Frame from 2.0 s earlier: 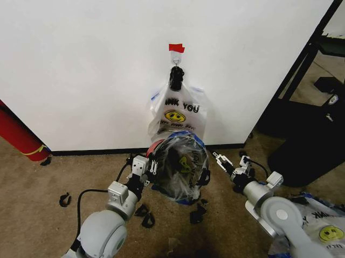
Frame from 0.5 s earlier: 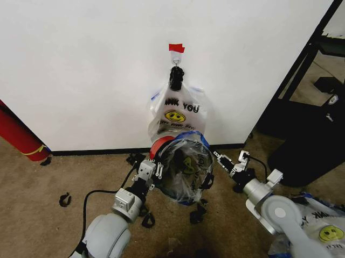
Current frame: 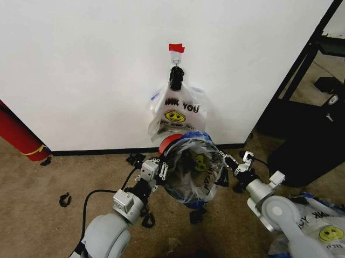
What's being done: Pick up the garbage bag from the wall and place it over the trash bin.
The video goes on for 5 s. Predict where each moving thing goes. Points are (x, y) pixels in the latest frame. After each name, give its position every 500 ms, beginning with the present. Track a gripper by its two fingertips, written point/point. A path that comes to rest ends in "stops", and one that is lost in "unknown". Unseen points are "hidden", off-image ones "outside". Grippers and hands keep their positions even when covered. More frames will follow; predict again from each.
translucent smiley garbage bag: (195, 170) (206, 178) (198, 175) (190, 171) (183, 168) (184, 169) (196, 170) (193, 173) (189, 177) (189, 175) (191, 171)
red and black trash bin: (191, 168) (204, 176) (197, 172) (189, 168) (183, 166) (184, 167) (196, 170) (192, 173) (188, 175) (188, 174) (189, 171)
robot's left gripper: (170, 151)/(171, 152) (180, 155)/(181, 156) (165, 153)/(166, 154) (159, 149)/(159, 150) (160, 149)/(161, 149) (161, 150)/(162, 150) (170, 152)/(171, 152) (168, 154)/(169, 155) (165, 158)/(166, 159) (166, 155)/(167, 155) (170, 154)/(171, 154)
robot's right gripper: (216, 148)/(216, 148) (221, 148)/(221, 148) (234, 149)/(231, 149) (204, 184)/(197, 187) (204, 194)/(199, 198) (204, 195)/(203, 197) (209, 189)/(209, 189) (213, 192)/(212, 192) (230, 184)/(226, 195) (225, 156)/(211, 159) (215, 163)/(203, 167)

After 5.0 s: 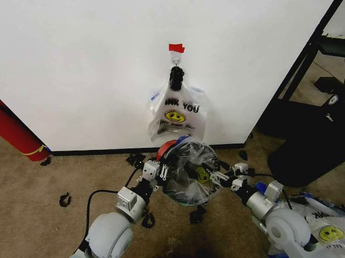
translucent smiley garbage bag: (191, 171) (192, 171) (192, 172) (193, 173) (190, 175) (190, 174) (186, 171) (180, 168) (175, 166) (172, 165) (172, 168)
red and black trash bin: (189, 171) (189, 172) (190, 172) (191, 172) (189, 174) (189, 173) (185, 170) (178, 165) (174, 162) stops
robot's left gripper: (170, 154)/(171, 154) (172, 153)/(173, 154) (179, 155)/(180, 156) (174, 154)/(182, 159) (163, 153)/(182, 166) (173, 156)/(195, 174) (180, 167)/(201, 180) (183, 180)/(192, 182) (185, 184)/(185, 184) (178, 177)/(179, 177) (171, 168)/(171, 169)
robot's right gripper: (215, 163)/(203, 167) (214, 162)/(207, 165) (212, 165)/(212, 165) (211, 161)/(211, 161) (207, 165)/(207, 165) (207, 165)/(207, 165) (212, 160)/(212, 160) (199, 160)/(199, 160) (196, 160)/(196, 160) (193, 160)/(192, 160) (192, 162)/(191, 162)

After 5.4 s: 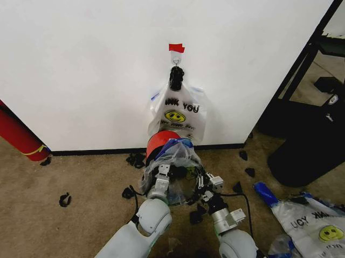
translucent smiley garbage bag: (172, 170) (174, 170) (171, 167) (171, 168) (176, 167) (189, 164) (192, 172) (190, 175) (190, 174) (190, 174) (187, 177)
red and black trash bin: (172, 166) (173, 166) (170, 162) (170, 163) (175, 163) (187, 163) (190, 169) (187, 170) (188, 170) (188, 171) (186, 174)
robot's left gripper: (165, 160)/(165, 160) (169, 158)/(169, 158) (178, 174)/(178, 174) (164, 160)/(164, 160) (174, 160)/(174, 161) (188, 169)/(191, 172) (174, 148)/(189, 160) (172, 153)/(185, 159) (177, 154)/(179, 155) (170, 153)/(170, 153) (168, 153)/(175, 155)
robot's right gripper: (195, 163)/(195, 163) (196, 162)/(196, 162) (195, 160)/(195, 160) (195, 161)/(194, 161) (195, 161)/(195, 161) (206, 161)/(206, 161) (209, 165)/(209, 165) (208, 165)/(208, 165) (208, 165)/(208, 165) (208, 166)/(208, 166) (206, 168)/(206, 168)

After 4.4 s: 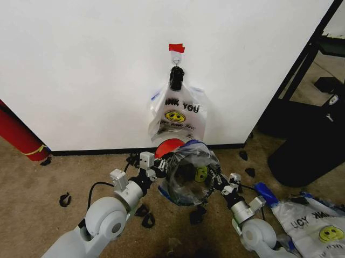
translucent smiley garbage bag: (190, 174) (187, 177) (187, 180) (188, 181) (189, 176) (187, 171) stops
red and black trash bin: (188, 170) (186, 174) (187, 177) (189, 179) (189, 175) (188, 173) stops
robot's left gripper: (173, 153)/(173, 153) (171, 154)/(175, 155) (135, 153)/(150, 153) (138, 164)/(159, 164) (140, 172)/(160, 173) (150, 180)/(168, 182) (154, 184)/(172, 188) (151, 185)/(168, 189) (147, 185)/(164, 190) (150, 183)/(168, 189) (153, 178)/(171, 184)
robot's right gripper: (209, 165)/(208, 165) (206, 168)/(206, 168) (209, 171)/(209, 171) (210, 179)/(210, 179) (212, 178)/(208, 176) (223, 180)/(210, 172) (228, 181)/(212, 172) (229, 180)/(213, 171) (234, 169)/(218, 160) (243, 140)/(225, 149) (248, 152)/(233, 164)

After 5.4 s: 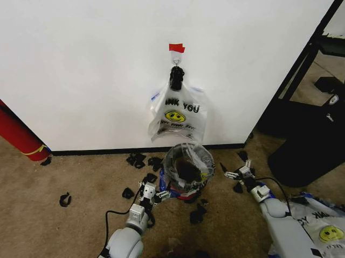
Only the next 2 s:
robot's left gripper: (150, 175)/(169, 181) (148, 174)/(168, 180) (147, 174)/(167, 180) (147, 173)/(167, 179) (144, 166)/(165, 171)
robot's right gripper: (234, 154)/(220, 163) (222, 154)/(209, 163) (221, 158)/(207, 165) (221, 162)/(208, 171) (241, 147)/(224, 155)

